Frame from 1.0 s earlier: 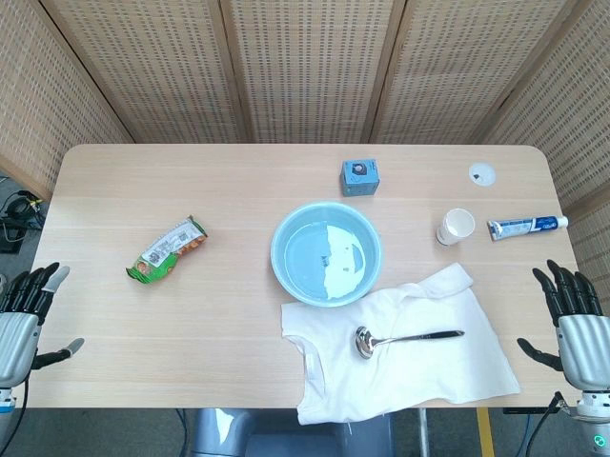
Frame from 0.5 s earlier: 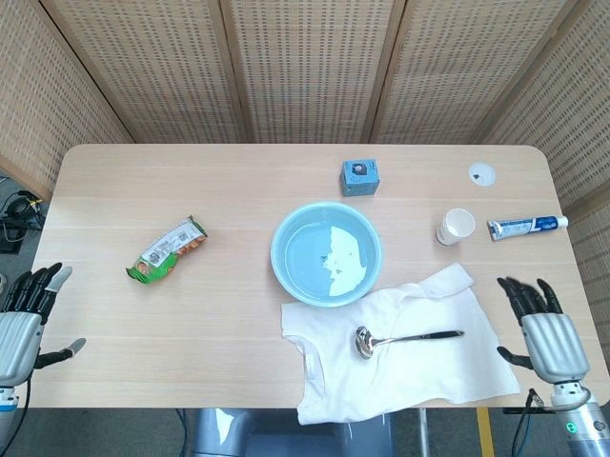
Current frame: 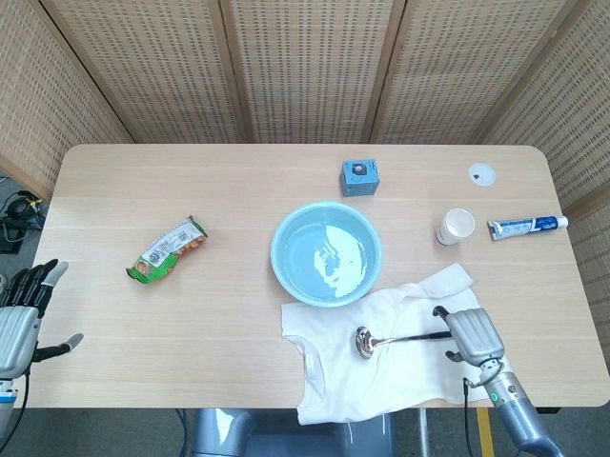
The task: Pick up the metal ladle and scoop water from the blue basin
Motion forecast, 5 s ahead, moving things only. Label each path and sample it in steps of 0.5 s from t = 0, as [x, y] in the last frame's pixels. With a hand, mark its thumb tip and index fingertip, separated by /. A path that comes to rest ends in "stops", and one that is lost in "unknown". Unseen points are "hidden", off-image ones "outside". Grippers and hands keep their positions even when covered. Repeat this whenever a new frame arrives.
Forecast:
metal ladle: [408, 339] [408, 339] [408, 339] [408, 340] [406, 338] [402, 343] [394, 325] [382, 287] [373, 238] [371, 234] [370, 241]
left robot hand: [82, 335]/[67, 263] [80, 335]/[65, 263] [80, 335]/[65, 263] [81, 335]/[66, 263] [80, 335]/[65, 263] [79, 335]/[63, 263] [79, 334]/[63, 262] [79, 331]/[63, 259] [75, 327]/[57, 255] [72, 323]/[53, 252] [71, 322]/[52, 251]
right robot hand: [447, 353]/[435, 313] [432, 345]/[425, 326] [434, 342]/[428, 327] [436, 339]/[433, 329] [435, 334]/[434, 327] [432, 330]/[430, 322] [425, 312]/[422, 304] [417, 274]/[413, 265] [397, 231]/[395, 220] [392, 222]/[393, 211] [390, 229]/[393, 219]

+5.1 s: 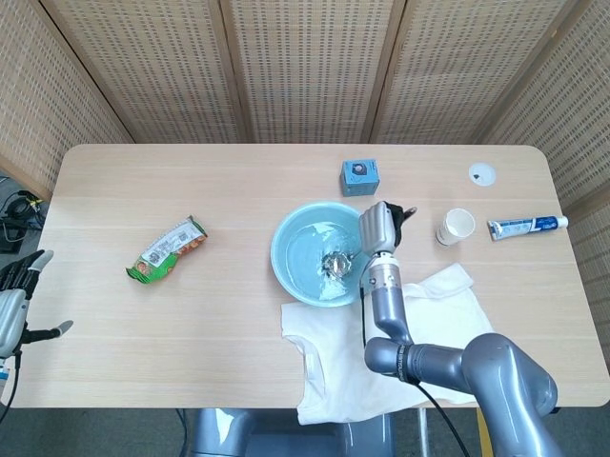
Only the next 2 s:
metal ladle: [370, 242] [364, 254] [367, 243] [372, 237] [377, 228]
right robot hand: [390, 231]/[393, 221] [390, 240]/[392, 228] [393, 238]/[392, 228] [399, 233]/[397, 224] [405, 225]/[403, 217]

